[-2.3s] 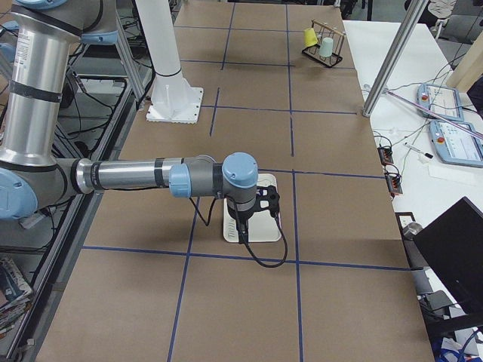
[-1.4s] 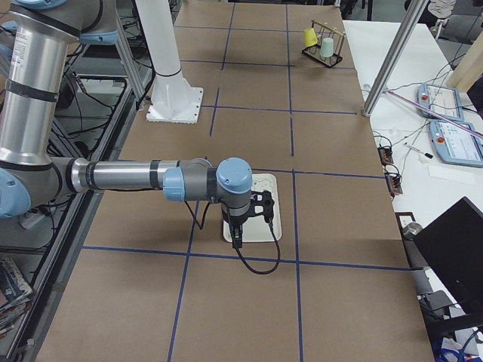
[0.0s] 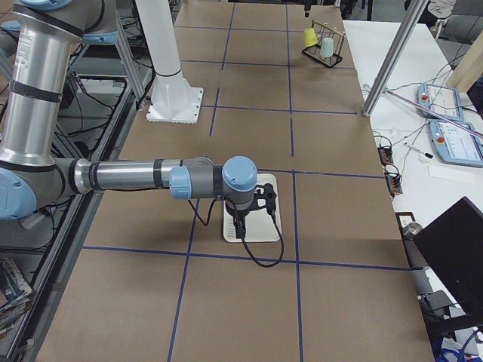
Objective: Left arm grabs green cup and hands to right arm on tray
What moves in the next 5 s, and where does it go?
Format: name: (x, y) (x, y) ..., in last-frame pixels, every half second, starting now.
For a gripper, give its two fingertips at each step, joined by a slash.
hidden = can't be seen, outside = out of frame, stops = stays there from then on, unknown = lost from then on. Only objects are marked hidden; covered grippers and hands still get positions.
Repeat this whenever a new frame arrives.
pale green cup: (326, 47) (326, 47) (326, 47) (326, 45) (326, 35) (325, 26) (311, 31) (291, 46) (270, 63) hidden hidden
robot's left gripper: (303, 14)/(304, 20) (318, 27)/(320, 35) (324, 36)/(327, 44) (325, 42)/(328, 50) (326, 44)/(328, 51) (325, 25)/(327, 31) (313, 24)/(316, 29) (283, 48)/(287, 51) (268, 64)/(273, 63) (265, 64)/(270, 57) (253, 59)/(258, 49)
robot's right gripper: (237, 208)/(239, 233) (237, 208)/(240, 233) (238, 209)/(241, 234) (238, 210)/(240, 236) (237, 210)/(240, 235) (238, 208)/(240, 233) (244, 187)/(249, 210) (252, 155)/(258, 176) (257, 101)/(258, 122) (248, 67)/(246, 89) (242, 47)/(240, 69)

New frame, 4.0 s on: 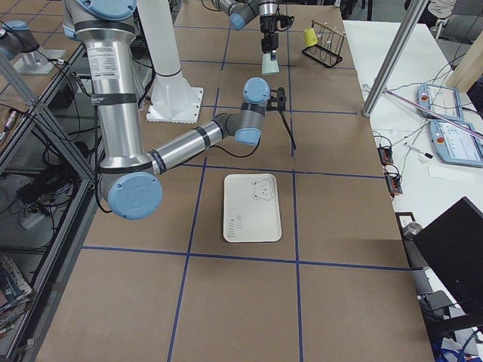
pale green cup: (270, 63) hidden hidden hidden hidden hidden (241, 44) (241, 44) hidden hidden hidden
robot's left gripper: (268, 64)/(273, 63) (265, 64)/(270, 57) (253, 59)/(258, 49) (240, 56)/(246, 45) (237, 56)/(244, 44) (237, 56)/(243, 45) (236, 56)/(243, 44) (237, 57)/(246, 41) (259, 55)/(267, 39) (276, 62)/(283, 53) (283, 59)/(290, 54)
robot's right gripper: (257, 101)/(258, 122) (248, 67)/(246, 89) (242, 47)/(240, 69) (242, 38)/(240, 60) (238, 34)/(236, 55) (236, 31)/(234, 50) (235, 40)/(235, 43) (235, 41)/(235, 42) (239, 61)/(239, 62) (261, 109)/(260, 110) (277, 153)/(276, 154)

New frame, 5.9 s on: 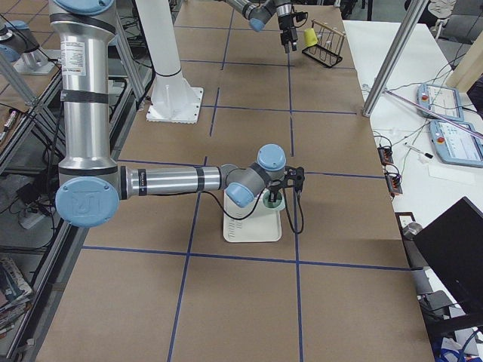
pale green cup: (274, 200) (265, 200) (256, 201) (252, 201) (253, 200) hidden hidden hidden hidden hidden hidden
robot's left gripper: (287, 56)/(293, 54) (290, 53)/(296, 52) (289, 50)/(294, 50) (288, 50)/(293, 49) (287, 50)/(293, 49) (284, 46)/(289, 46) (273, 29)/(273, 32) (272, 3)/(269, 9) outside/(259, 0) outside/(255, 2) outside/(255, 3)
robot's right gripper: (275, 193)/(275, 194) (262, 191)/(262, 192) (251, 193)/(251, 193) (250, 194)/(250, 195) (251, 190)/(251, 195) (258, 175)/(260, 193) (256, 194)/(260, 216) (249, 219)/(255, 243) (246, 220)/(252, 244) (247, 217)/(252, 242) (246, 216)/(251, 241)

